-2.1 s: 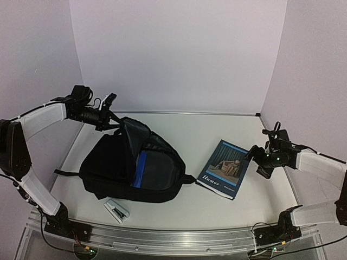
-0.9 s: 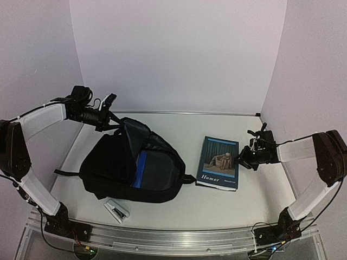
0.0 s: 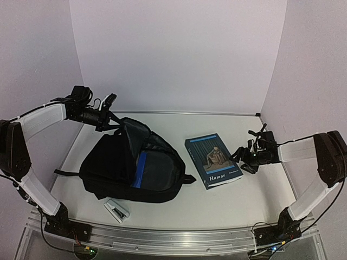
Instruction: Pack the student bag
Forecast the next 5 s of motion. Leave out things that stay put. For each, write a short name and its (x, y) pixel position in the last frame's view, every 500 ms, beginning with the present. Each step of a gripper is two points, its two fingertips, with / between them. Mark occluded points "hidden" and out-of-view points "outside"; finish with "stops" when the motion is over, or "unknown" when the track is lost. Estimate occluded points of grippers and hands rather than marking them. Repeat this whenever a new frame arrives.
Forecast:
black backpack: (134, 164) (134, 164) (130, 164) (126, 164) (124, 164) (123, 163) (124, 164) (125, 166) (128, 168) (131, 169) (131, 169)
blue Humor book: (213, 160) (210, 160) (202, 159) (195, 157) (197, 141) (194, 134) (180, 152) (167, 176) (157, 178) (146, 170) (139, 163)
left gripper: (123, 126)/(123, 123) (123, 126)/(123, 123) (123, 126)/(123, 123) (123, 126)/(123, 123) (123, 125)/(123, 123) (124, 124)/(124, 121) (132, 122)/(132, 120) (146, 125)/(146, 123) (151, 129)/(151, 127) stops
right gripper: (229, 159)/(241, 167) (223, 161)/(232, 169) (217, 161)/(224, 167) (211, 161)/(216, 166) (215, 147)/(217, 149) (215, 138)/(216, 140) (204, 150)/(205, 152) (191, 168)/(193, 169) (179, 169)/(181, 170) (166, 162)/(168, 164) (159, 149)/(165, 156)

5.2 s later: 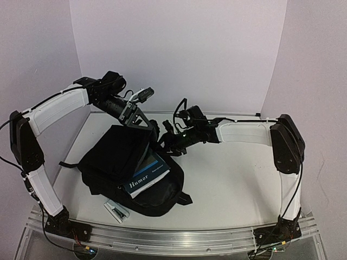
black backpack: (131, 168) (131, 168) (131, 168) (130, 168) (126, 164) (126, 164) (126, 164) (126, 164) (126, 163) (129, 164) (130, 174)
blue Humor book: (137, 161) (137, 161) (136, 161) (133, 158) (123, 150) (123, 150) (123, 150) (123, 150) (124, 150) (126, 153) hidden
left gripper: (152, 129)/(152, 127) (149, 127)/(149, 125) (148, 127)/(148, 125) (147, 127)/(147, 125) (146, 126)/(146, 124) (144, 125)/(144, 123) (143, 123)/(143, 121) (142, 122)/(142, 120) (141, 123)/(141, 121) (148, 129)/(148, 127) (162, 170)/(163, 167)
right gripper: (158, 145)/(165, 153) (167, 143)/(180, 150) (154, 172)/(166, 179) (142, 175)/(150, 178) (134, 165)/(141, 168) (147, 162)/(152, 166) (142, 158)/(148, 164) (137, 153)/(143, 161) (144, 145)/(149, 150) (169, 152)/(173, 157) (179, 150)/(184, 154)

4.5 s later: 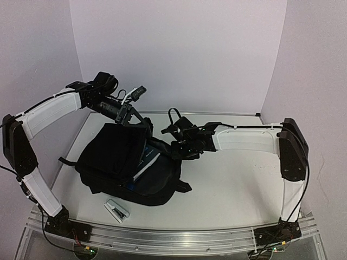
black backpack: (128, 163) (130, 173) (131, 175) (131, 175) (131, 175) (131, 175) (131, 175) (133, 175) stops
left gripper: (147, 126)/(147, 124) (161, 167)/(162, 165) (159, 168)/(162, 165) (136, 140)/(146, 136) (140, 148)/(149, 145) (143, 150)/(150, 147) (146, 149)/(148, 147) (149, 147)/(150, 146) (149, 147)/(151, 146) (150, 148)/(152, 146) (151, 143)/(152, 142)
right gripper: (168, 152)/(172, 157) (178, 150)/(183, 154) (174, 142)/(184, 148) (165, 139)/(175, 144) (154, 143)/(162, 148) (155, 147)/(160, 150) (158, 147)/(160, 149) (164, 143)/(166, 145) (169, 143)/(171, 146) (171, 146)/(173, 148) (178, 146)/(180, 148)

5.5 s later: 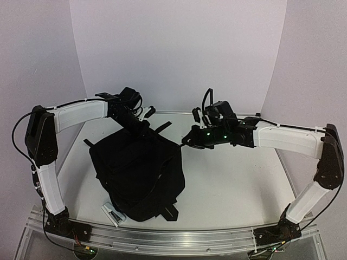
black backpack: (139, 172) (145, 171) (145, 171) (141, 166) (142, 166) (140, 167) (142, 170) (145, 168) stops
left gripper: (151, 138)/(153, 136) (158, 143)/(160, 141) (160, 147)/(162, 145) (149, 139)/(151, 137) (151, 137)/(152, 135) (151, 138)/(153, 135) (159, 134)/(166, 128) (169, 153)/(175, 145) (169, 167)/(176, 158) (180, 153)/(185, 146) (187, 149)/(189, 144)
right gripper: (182, 141)/(183, 144) (187, 137)/(189, 139) (181, 134)/(182, 136) (183, 135)/(185, 137) (190, 140)/(191, 142) (181, 148)/(182, 150) (181, 142)/(183, 145) (186, 138)/(188, 140) stops

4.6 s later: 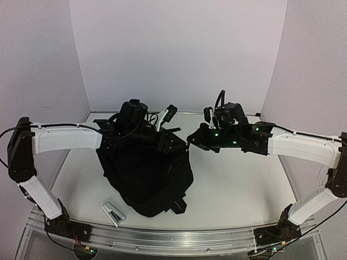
black backpack: (145, 168) (145, 168) (145, 168) (146, 169) (146, 171) (146, 172) (147, 171) (147, 168) (149, 163) stops
left gripper: (183, 149)/(187, 143) (188, 149)/(190, 145) (190, 147)/(191, 144) (189, 148)/(190, 146) (186, 152)/(187, 150) (183, 157)/(184, 155) (182, 158)/(182, 156) (181, 160)/(181, 157) (180, 165)/(180, 163) (178, 167)/(178, 164) (184, 171)/(184, 169)
right gripper: (187, 139)/(188, 141) (187, 139)/(188, 141) (186, 138)/(188, 140) (183, 132)/(191, 138) (182, 142)/(188, 148) (182, 150)/(185, 154) (183, 149)/(185, 152) (184, 146)/(186, 148) (188, 141)/(190, 144) (191, 137)/(194, 140) (202, 128)/(211, 136)

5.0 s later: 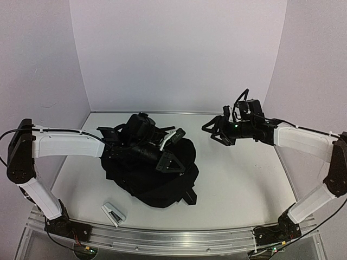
black backpack: (150, 163) (150, 163) (150, 163) (151, 162) (156, 159) (159, 157) (161, 155) (161, 158) (161, 158) (161, 158) (163, 155)
left gripper: (184, 171)/(184, 169) (184, 171)/(185, 169) (185, 171)/(185, 169) (185, 172)/(185, 170) (184, 170)/(185, 168) (180, 170)/(180, 167) (176, 168)/(176, 166) (177, 173)/(178, 171) (178, 173)/(178, 171) (178, 173)/(178, 171) (177, 170)/(178, 168)
right gripper: (202, 128)/(211, 136) (195, 154)/(203, 162) (186, 163)/(193, 170) (188, 164)/(189, 165) (201, 152)/(202, 155) (206, 149)/(207, 151) (209, 146)/(210, 148) (219, 136)/(227, 148) (200, 154)/(206, 162) (186, 168)/(190, 174) (195, 163)/(197, 166)

